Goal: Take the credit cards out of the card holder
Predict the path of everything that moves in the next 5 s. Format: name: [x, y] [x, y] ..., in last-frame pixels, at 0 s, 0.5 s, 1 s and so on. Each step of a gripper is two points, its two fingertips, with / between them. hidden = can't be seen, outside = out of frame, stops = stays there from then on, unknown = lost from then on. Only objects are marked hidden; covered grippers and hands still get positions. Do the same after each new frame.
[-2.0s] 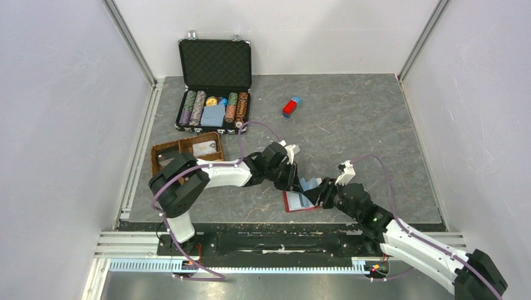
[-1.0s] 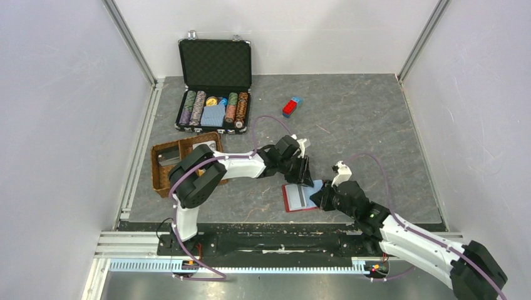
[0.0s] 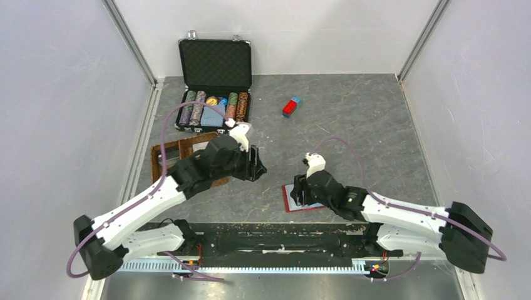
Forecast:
robot's left gripper: [255, 166]/[266, 169] [238, 170]/[251, 175] [236, 170]/[250, 174] [236, 170]/[250, 175] [236, 171]/[250, 175] [236, 171]/[250, 176] [241, 172]/[255, 177] [253, 173]/[266, 177] [268, 176]/[276, 178] [287, 178]/[289, 178] [292, 181]/[292, 181]

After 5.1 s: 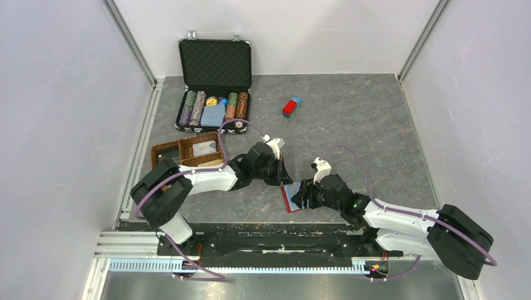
robot's left gripper: [292, 182]/[292, 182] [290, 181]/[293, 181] [290, 182]/[291, 182] [289, 184]/[289, 184] [283, 182]/[285, 182] [263, 162]/[270, 163] [261, 173]/[268, 174] [263, 174]/[270, 175] [270, 182]/[273, 183] [277, 187]/[279, 187] [284, 190]/[286, 190]

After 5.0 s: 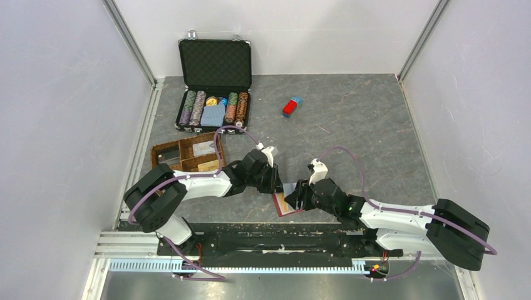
white credit card: hidden [305, 197] [305, 197] [305, 197] [305, 197] [305, 197] [305, 197] [304, 196] [302, 195] [297, 193] [283, 187]
robot's left gripper: [283, 190]/[285, 190] [297, 190]/[299, 191] [297, 188]/[300, 189] [286, 187]/[290, 187] [287, 191]/[292, 191] [290, 193]/[296, 194] [291, 192]/[298, 192] [297, 192]/[301, 191] [301, 192]/[301, 192] [297, 189]/[297, 189] [279, 183]/[279, 183]
robot's right gripper: [286, 198]/[296, 196] [290, 196]/[306, 192] [298, 194]/[308, 190] [302, 194]/[309, 192] [304, 196]/[311, 195] stops

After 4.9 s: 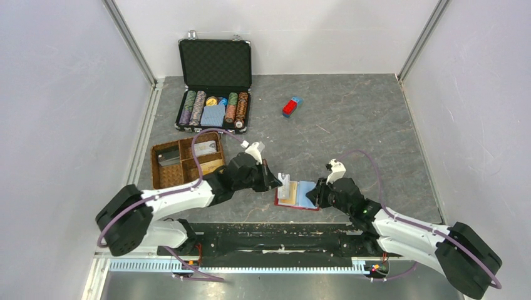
white credit card: [284, 186] [273, 188] [272, 208] [274, 214] [276, 217] [276, 208] [274, 179] [277, 165] [278, 163] [278, 162] [265, 158]
robot's left gripper: [281, 183]/[281, 183] [271, 187]/[271, 187] [271, 204]/[271, 204] [274, 211]/[274, 211] [276, 213]/[276, 213] [262, 179]/[269, 182] [252, 158]/[260, 160] [260, 157]/[265, 159] [264, 156]/[266, 157] stops
robot's right gripper: [307, 194]/[311, 193] [297, 195]/[301, 190] [290, 209]/[292, 201] [287, 213]/[286, 205] [285, 210]/[285, 209] [283, 205]/[283, 205] [285, 175]/[285, 175] [290, 161]/[290, 161] stops

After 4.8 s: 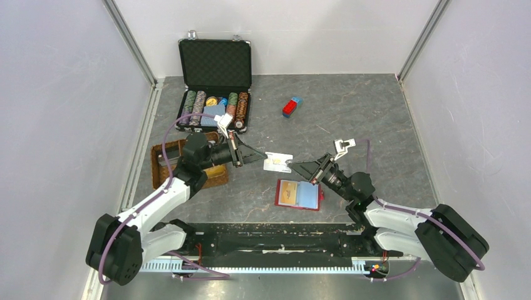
white credit card: [278, 162] [243, 150] [212, 139] [204, 141] [202, 144] [204, 143] [206, 142] [208, 142] stops
robot's left gripper: [267, 156]/[267, 156] [241, 137]/[241, 137] [202, 135]/[202, 135] [192, 135]/[192, 135] [196, 137]/[196, 137] [198, 136]/[198, 136] [201, 134]/[201, 134] [204, 135]/[204, 135] [204, 138]/[204, 138] stops
robot's right gripper: [289, 164]/[289, 164] [294, 167]/[301, 164] [297, 171]/[309, 168] [295, 172]/[307, 168] [295, 174]/[307, 169] [295, 172]/[308, 168] [296, 171]/[309, 166] [296, 170]/[310, 165] stops

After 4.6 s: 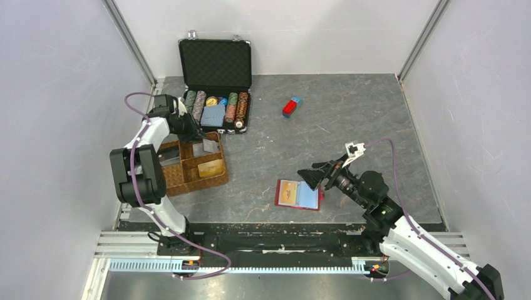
robot's left gripper: [202, 139]/[205, 137] [201, 140]/[206, 138] [201, 145]/[203, 144] [198, 147]/[200, 146] [195, 146]/[197, 145] [197, 135]/[201, 134] [202, 141]/[205, 140] [201, 146]/[202, 146] [201, 148]/[202, 147] [200, 136]/[204, 134] [240, 141]/[245, 141]
robot's right gripper: [298, 170]/[312, 164] [299, 170]/[313, 164] [299, 170]/[313, 164] [299, 169]/[313, 163] [299, 169]/[313, 163] [297, 164]/[315, 160] [299, 172]/[319, 168] [298, 163]/[319, 159] [301, 160]/[322, 156] [301, 168]/[322, 166] [298, 182]/[317, 180]

